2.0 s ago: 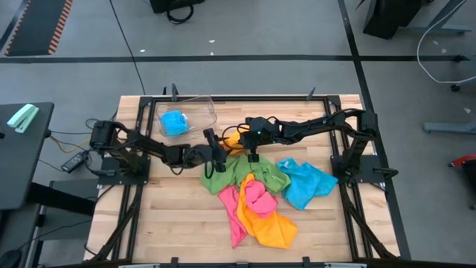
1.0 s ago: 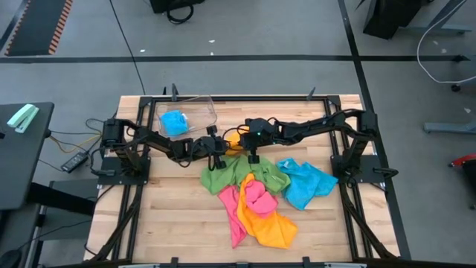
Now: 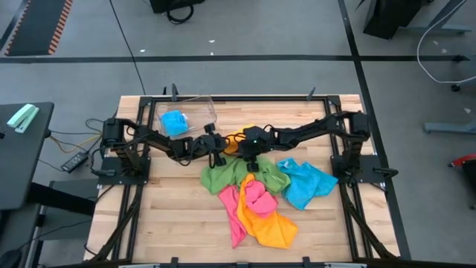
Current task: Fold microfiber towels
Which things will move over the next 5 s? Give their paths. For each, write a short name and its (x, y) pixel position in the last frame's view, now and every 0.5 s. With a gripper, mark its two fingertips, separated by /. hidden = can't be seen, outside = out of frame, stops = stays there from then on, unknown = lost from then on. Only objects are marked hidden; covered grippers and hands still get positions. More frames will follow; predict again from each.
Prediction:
robot's left gripper: (230, 139)/(230, 140) (229, 139)/(230, 139) (229, 139)/(229, 140) (230, 141)/(230, 142) (229, 145)/(230, 147) (232, 147)/(233, 157) (233, 146)/(235, 156) (231, 138)/(234, 146) stops
robot's right gripper: (237, 157)/(236, 152) (243, 148)/(243, 144) (246, 146)/(246, 143) (249, 143)/(250, 139) (249, 143)/(250, 139) (251, 143)/(252, 139) (259, 142)/(260, 138) (261, 140)/(262, 136) (257, 118)/(258, 114) (259, 120)/(260, 117) (253, 110)/(257, 105)

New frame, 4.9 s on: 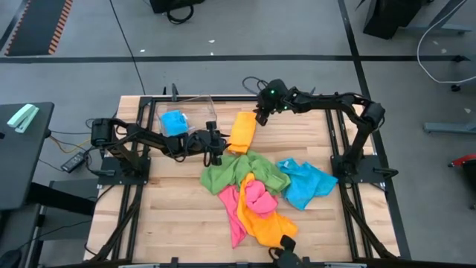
robot's right gripper: (254, 111)/(256, 106) (252, 114)/(255, 109) (252, 120)/(254, 116) (253, 116)/(253, 116) (253, 122)/(254, 122) (255, 125)/(255, 125) (260, 132)/(264, 127) (261, 124)/(265, 118) (240, 122)/(244, 114) (251, 129)/(256, 123) (247, 124)/(251, 119)

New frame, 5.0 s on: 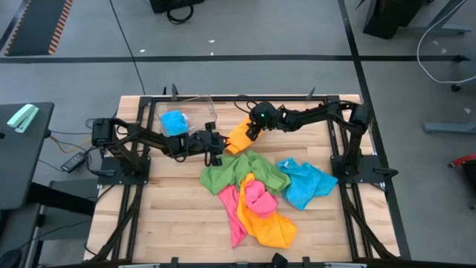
orange microfiber towel: (243, 136) (242, 137) (242, 137) (243, 137) (244, 136) (246, 135) (246, 135) (248, 134) (248, 132) (264, 116) (255, 122)
robot's right gripper: (247, 124)/(251, 119) (242, 123)/(246, 117) (246, 130)/(251, 124) (244, 117)/(249, 111) (250, 121)/(255, 116) (256, 121)/(263, 114) (256, 129)/(263, 123) (258, 132)/(263, 128) (263, 126)/(263, 125) (275, 105)/(275, 105) (264, 106)/(265, 106)

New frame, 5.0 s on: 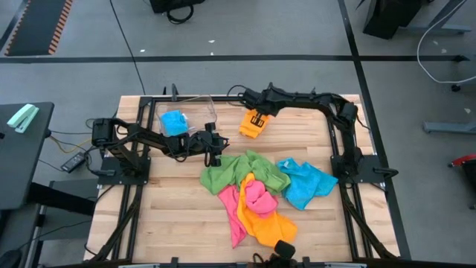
orange microfiber towel: (255, 122) (248, 127) (238, 139) (237, 140) (236, 139) (233, 139) (230, 139) stops
robot's left gripper: (229, 139)/(229, 144) (228, 139)/(229, 144) (228, 141)/(229, 146) (231, 150)/(231, 154) (233, 151)/(233, 154) (233, 150)/(233, 151) (233, 150)/(233, 151) (232, 150)/(233, 151) (232, 150)/(232, 152) (231, 149)/(231, 151) (226, 154)/(226, 155)
robot's right gripper: (264, 106)/(265, 106) (258, 114)/(258, 114) (249, 121)/(249, 121) (249, 121)/(249, 121) (247, 118)/(247, 118) (240, 125)/(240, 125) (236, 135)/(236, 135) (235, 143)/(235, 143) (237, 149)/(237, 146) (235, 154)/(235, 144) (236, 153)/(236, 144)

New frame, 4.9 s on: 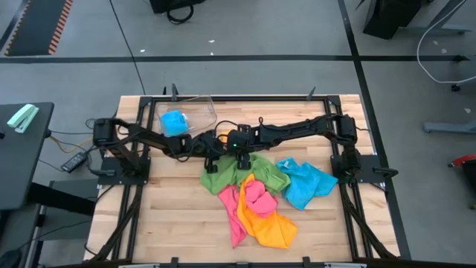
robot's left gripper: (227, 152)/(227, 154) (226, 148)/(226, 149) (224, 147)/(224, 147) (222, 148)/(222, 149) (223, 150)/(223, 151) (222, 148)/(222, 150) (225, 142)/(220, 149) (225, 143)/(219, 147) (227, 146)/(223, 148) (225, 150)/(225, 150) (222, 149)/(222, 149)
robot's right gripper: (236, 154)/(236, 144) (235, 147)/(235, 138) (225, 139)/(227, 130) (223, 143)/(225, 134) (226, 150)/(227, 142) (230, 141)/(232, 132) (234, 141)/(236, 132) (237, 140)/(239, 131) (238, 146)/(239, 137) (240, 145)/(241, 136) (230, 153)/(230, 142)

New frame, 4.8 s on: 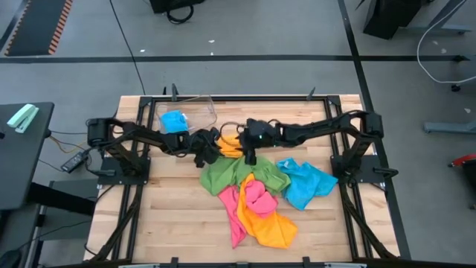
orange microfiber towel: (231, 145) (230, 145) (229, 144) (230, 144) (230, 144) (231, 144) (231, 143) (232, 142) (233, 140) (220, 130) (206, 121)
robot's left gripper: (222, 149)/(222, 149) (224, 148)/(224, 148) (225, 146)/(225, 146) (225, 145)/(225, 145) (225, 139)/(224, 146) (225, 138)/(223, 153) (227, 140)/(225, 151) (228, 143)/(227, 147) (227, 141)/(227, 142) (218, 132)/(218, 133) (198, 124)/(199, 125)
robot's right gripper: (235, 149)/(236, 139) (228, 154)/(228, 141) (228, 153)/(229, 139) (229, 150)/(230, 140) (231, 145)/(231, 143) (231, 145)/(231, 144) (231, 146)/(231, 144) (230, 146)/(230, 144) (235, 149)/(236, 140) (253, 142)/(255, 131) (254, 140)/(256, 129)

